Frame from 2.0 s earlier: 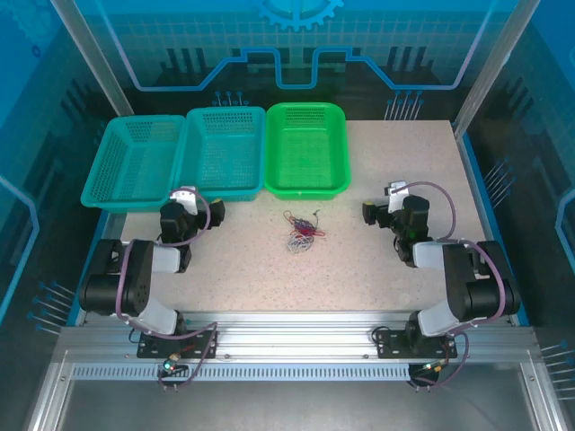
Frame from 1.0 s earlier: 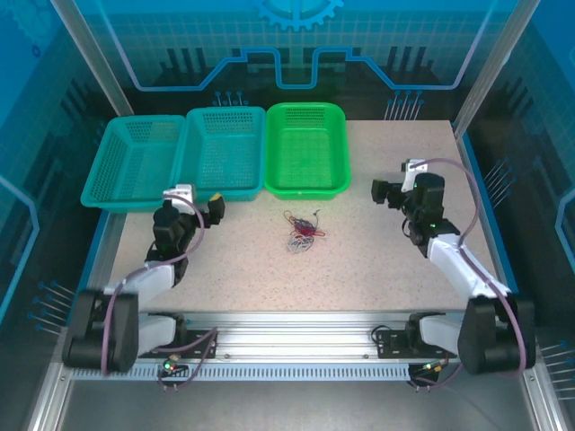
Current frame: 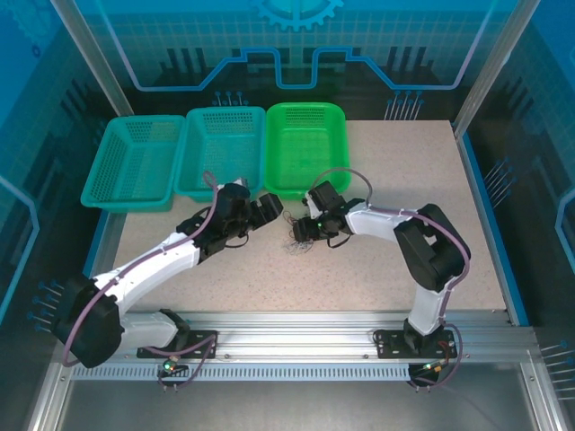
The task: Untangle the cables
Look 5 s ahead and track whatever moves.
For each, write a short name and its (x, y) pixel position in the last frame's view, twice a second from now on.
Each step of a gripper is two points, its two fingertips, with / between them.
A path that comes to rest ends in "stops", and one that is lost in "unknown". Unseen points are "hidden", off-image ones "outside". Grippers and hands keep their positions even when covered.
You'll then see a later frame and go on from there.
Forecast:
thin red cable: (298, 224) (295, 221) (293, 217) (285, 207) (264, 189) (243, 171) (186, 152) (160, 138) (124, 154) (130, 190) (130, 190)
red cable with looped end: (306, 230) (300, 229) (299, 230) (299, 231) hidden hidden hidden (360, 245) (360, 245) (360, 245) (354, 239)
short white cable: (299, 242) (293, 240) (292, 242) (301, 243) (320, 245) (339, 246) (350, 247) (348, 249) (348, 249) (347, 248) (342, 244)
long white cable: (299, 243) (293, 241) (292, 243) (301, 244) (320, 246) (339, 248) (350, 249) (349, 251) (349, 251) (348, 250) (343, 245)
thin white cable: (301, 240) (295, 238) (294, 238) (302, 240) (322, 243) (341, 245) (353, 247) (352, 248) (352, 248) (352, 247) (346, 242)
dark tangled cables: (303, 229) (298, 223) (297, 223) (306, 226) (326, 232) (346, 238) (358, 242) (359, 240) (359, 240) (359, 239) (353, 234)
robot's left gripper: (256, 216)/(277, 204) (261, 220)/(277, 206) (278, 206)/(289, 195) (285, 202)/(289, 198) (281, 192)/(281, 192) (259, 168)/(259, 168) (181, 114)/(182, 114) (108, 100)/(108, 100) (104, 126)/(104, 125) (100, 143)/(110, 119) (227, 192)/(244, 180)
robot's right gripper: (298, 235)/(312, 233) (300, 227)/(303, 226) (299, 229)/(301, 228) (299, 230)/(301, 229) (328, 236)/(334, 235) (351, 241)/(360, 242) (357, 242)/(368, 244) (348, 211)/(374, 216) (353, 212)/(380, 218) (359, 214)/(388, 223) (356, 234)/(380, 244)

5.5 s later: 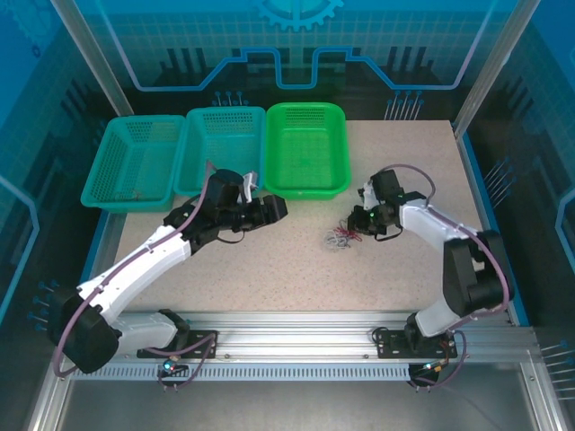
red cable with looped end: (349, 233) (335, 222) (322, 210) (317, 207) (319, 205) (316, 212) (311, 221) (307, 231) (304, 235) (301, 232) (292, 199)
short white cable: (337, 240) (324, 231) (311, 222) (308, 220) (319, 212) (324, 216) (326, 224) (329, 232) (328, 232) (329, 230) (322, 205)
long white cable: (337, 241) (324, 231) (311, 222) (309, 220) (346, 214) (350, 215) (345, 218) (341, 221) (337, 225) (340, 227) (364, 216)
thin white cable: (341, 237) (327, 226) (314, 216) (311, 214) (351, 210) (354, 212) (349, 214) (343, 217) (340, 221) (342, 224) (370, 216)
dark tangled cables: (347, 229) (333, 213) (320, 197) (316, 193) (355, 201) (358, 205) (351, 207) (345, 209) (342, 213) (344, 217) (365, 215)
robot's left gripper: (269, 215)/(286, 209) (291, 195)/(301, 191) (302, 204)/(308, 201) (310, 204)/(311, 203) (287, 201)/(288, 201) (280, 210)/(280, 210) (273, 225)/(283, 222) (275, 194)/(294, 205) (306, 224)/(321, 236) (305, 231)/(306, 231) (273, 197)/(274, 197)
robot's right gripper: (349, 228)/(351, 228) (322, 205)/(323, 205) (316, 198)/(317, 197) (313, 196)/(314, 195) (360, 197)/(362, 198) (373, 221)/(375, 223) (358, 217)/(359, 217) (347, 207)/(348, 207) (344, 210)/(345, 210) (349, 213)/(352, 213) (387, 216)/(390, 218)

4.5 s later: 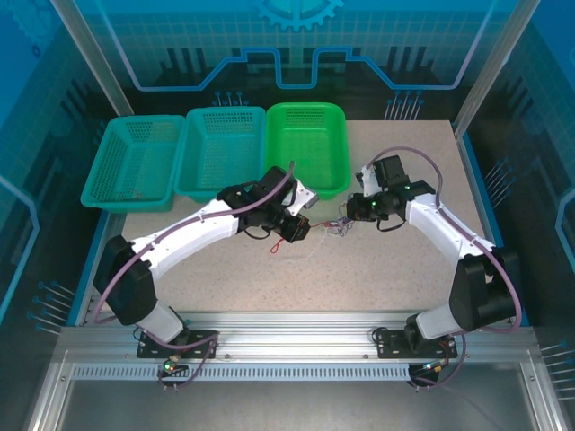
red cable with looped end: (301, 232) (292, 199) (276, 185) (281, 192) (274, 185) (266, 177) (257, 168) (248, 159) (257, 159) (255, 163) (221, 164)
short white cable: (329, 230) (322, 205) (310, 184) (315, 189) (321, 183) (327, 177) (311, 171) (295, 164) (303, 174) (296, 174) (323, 179)
long white cable: (340, 227) (364, 216) (383, 242) (379, 238) stops
thin white cable: (342, 224) (370, 216) (388, 239) (384, 235) stops
dark tangled cables: (344, 217) (365, 215) (384, 232) (377, 228) stops
robot's left gripper: (305, 231)/(306, 232) (275, 198)/(276, 198) (262, 187)/(263, 188) (275, 196)/(276, 197) (278, 195)/(279, 195) (249, 173)/(249, 173) (223, 162)/(224, 162) (231, 163)/(232, 163) (240, 165)/(240, 165) (236, 163)/(237, 163) (210, 141)/(210, 141)
robot's right gripper: (349, 213)/(351, 213) (384, 216)/(387, 217) (386, 223)/(403, 232) (313, 196)/(333, 186) (320, 198)/(327, 196) (354, 210)/(354, 210) (386, 220)/(387, 220) (345, 185)/(366, 182) (295, 163)/(310, 152) (300, 156)/(300, 156) (366, 169)/(367, 169)

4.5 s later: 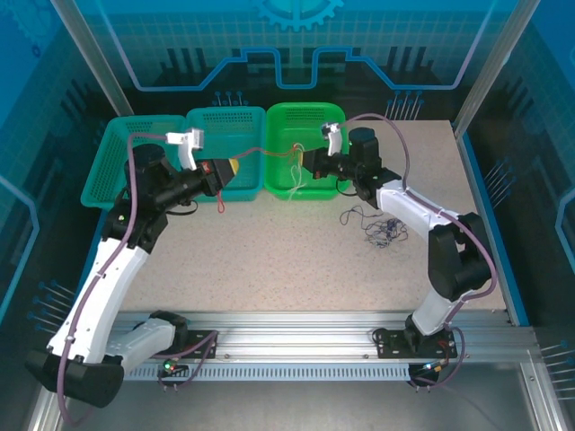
red cable with looped end: (255, 163) (221, 164) (187, 166) (153, 168) (151, 163) (151, 163) (151, 163) (151, 163) (151, 163) (151, 163) hidden
short white cable: (296, 174) (323, 179) (350, 184) (376, 189) (360, 189) (339, 187) (325, 180) (302, 161) (266, 143) (221, 142) (208, 163)
robot's left gripper: (236, 162)/(236, 162) (209, 141)/(210, 141) (140, 130)/(141, 130) (123, 152)/(134, 140) (191, 113)/(206, 105) (307, 177)/(318, 183) (324, 189)/(324, 189) (275, 140)/(275, 140) (252, 117)/(253, 117) (202, 126)/(212, 122) (240, 114)/(253, 112)
robot's right gripper: (300, 156)/(300, 156) (367, 169)/(367, 169) (392, 157)/(392, 157) (393, 172)/(393, 172) (370, 176)/(370, 176) (343, 172)/(344, 172) (343, 172)/(343, 171) (353, 199)/(356, 199) (350, 196)/(366, 197) (365, 194)/(389, 198) (384, 211)/(407, 223)

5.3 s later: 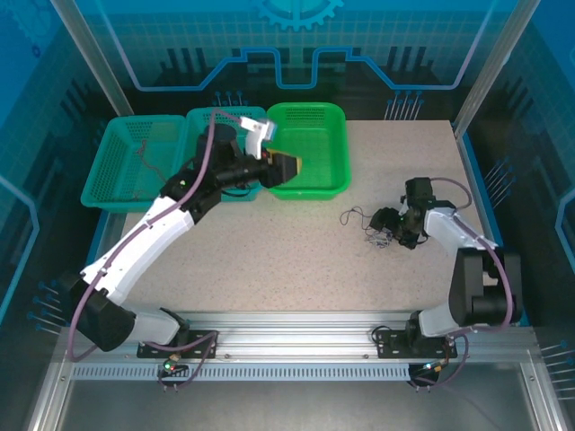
long white cable: (379, 238) (374, 229) (365, 207) (353, 187) (336, 169) (320, 152) (306, 134) (293, 116) (253, 99) (206, 81) (196, 98)
thin white cable: (384, 235) (378, 227) (372, 201) (374, 195) (390, 216) (404, 235) (411, 242) (418, 250) (422, 250) (425, 249) (415, 239)
dark tangled cables: (377, 227) (371, 221) (371, 192) (376, 184) (389, 210) (400, 231) (404, 237) (409, 243) (411, 245) (413, 245) (408, 233)
robot's left gripper: (289, 157)/(300, 161) (321, 211)/(331, 217) (327, 216)/(339, 224) (344, 213)/(351, 216) (312, 173)/(313, 173) (246, 100)/(247, 100) (223, 46)/(224, 46) (204, 23)/(205, 23) outside outside (161, 43)/(162, 43)
robot's right gripper: (375, 227)/(396, 239) (379, 222)/(379, 223) (380, 193)/(381, 193) (361, 184)/(362, 184) (399, 207)/(399, 208) (418, 239)/(418, 239) (422, 249)/(423, 249) (429, 253)/(430, 254) (430, 267)/(430, 267) (438, 250)/(438, 250) (434, 239)/(435, 239)

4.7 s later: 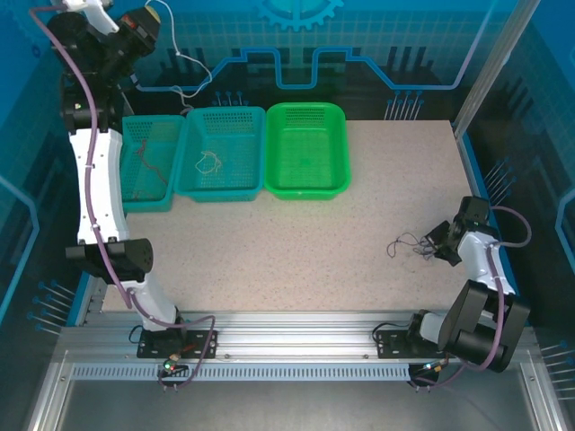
long white cable: (187, 75) (201, 113) (216, 152) (225, 175) stops
thin white cable: (426, 249) (409, 233) (391, 218) (381, 209) (380, 210) (379, 210) (380, 206) (388, 203) (407, 231) (389, 216) (383, 206)
dark tangled cables: (414, 245) (405, 225) (395, 205) (389, 195) (389, 199) (388, 200) (390, 199) (404, 208) (419, 229) (400, 212) (393, 204)
robot's left gripper: (150, 11)/(151, 11) (180, 79)/(180, 79) (196, 104)/(213, 98) (330, 158)/(340, 164) (359, 198)/(366, 203) (363, 213)/(368, 218) (375, 221)/(375, 222) (343, 178)/(343, 178) (299, 123)/(299, 123) (357, 203)/(361, 216) (367, 204)/(372, 220)
robot's right gripper: (436, 245)/(436, 246) (427, 227)/(428, 227) (411, 188)/(411, 189) (398, 184)/(398, 184) (397, 194)/(397, 194) (395, 192)/(395, 192) (394, 189)/(394, 190) (413, 198)/(413, 199) (427, 226)/(427, 227) (412, 202)/(412, 202) (399, 188)/(399, 188)

